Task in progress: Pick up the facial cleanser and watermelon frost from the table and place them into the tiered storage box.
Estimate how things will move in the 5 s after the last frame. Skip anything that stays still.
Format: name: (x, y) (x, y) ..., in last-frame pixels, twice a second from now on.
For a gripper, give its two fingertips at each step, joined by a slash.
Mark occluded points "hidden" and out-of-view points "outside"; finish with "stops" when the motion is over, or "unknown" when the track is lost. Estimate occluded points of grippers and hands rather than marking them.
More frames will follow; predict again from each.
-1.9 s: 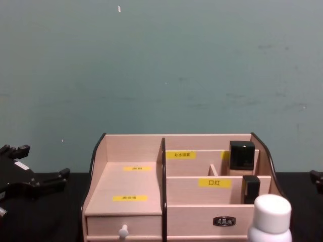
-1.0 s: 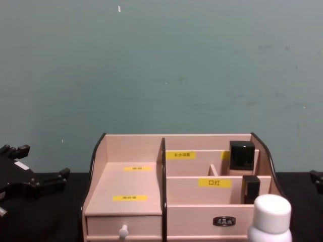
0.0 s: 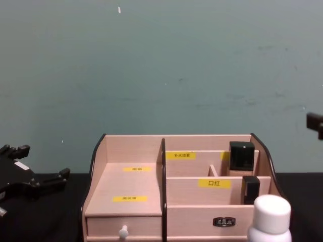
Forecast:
white spray bottle: (269, 240) (269, 240) (269, 240) (269, 240) (269, 240) (269, 240) (269, 240) (269, 240) (269, 240) (265, 229) (250, 182)
robot's right gripper: (312, 120)/outside (289, 117)/outside (274, 180)/(306, 158) (264, 216)/(296, 191) (259, 233)/(291, 207) outside/(278, 221) outside/(268, 231) outside/(265, 233) outside/(261, 235) outside/(260, 235) (223, 177)/(244, 162)

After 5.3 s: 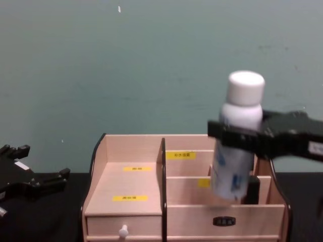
white spray bottle: (238, 136) (215, 107) (205, 113) (197, 121) (194, 127) (193, 134) (193, 147) (194, 157) stops
robot's right gripper: (213, 126)/(235, 115) (194, 97)/(215, 89) (186, 102)/(207, 95) (178, 111)/(197, 104) (176, 120)/(195, 111) (172, 126)/(191, 118) (174, 133)/(193, 125) (169, 134)/(198, 122) (177, 92)/(210, 78) (190, 81)/(223, 68) (162, 203)/(193, 175)

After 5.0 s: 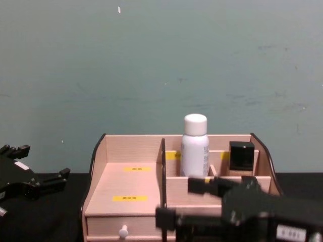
cream jar with blue lid: hidden hidden hidden hidden hidden hidden hidden hidden hidden (142, 231) (133, 184)
robot's right gripper: (162, 203)/(193, 175) outside/(181, 233) outside outside outside outside outside outside outside (110, 236)/(135, 212) (105, 165)/(132, 149)

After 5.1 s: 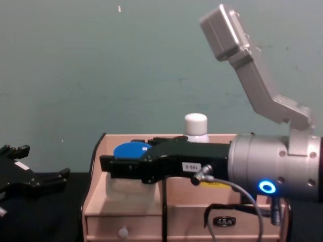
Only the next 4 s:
cream jar with blue lid: (132, 174) (128, 173) (125, 177) (125, 181) stops
robot's right gripper: (105, 162)/(133, 146) (106, 156)/(133, 142) (99, 166)/(125, 152) (100, 172)/(126, 157) (97, 166)/(132, 148) (95, 139)/(135, 121) (155, 126)/(197, 108) (258, 119)/(300, 107) (297, 142)/outside

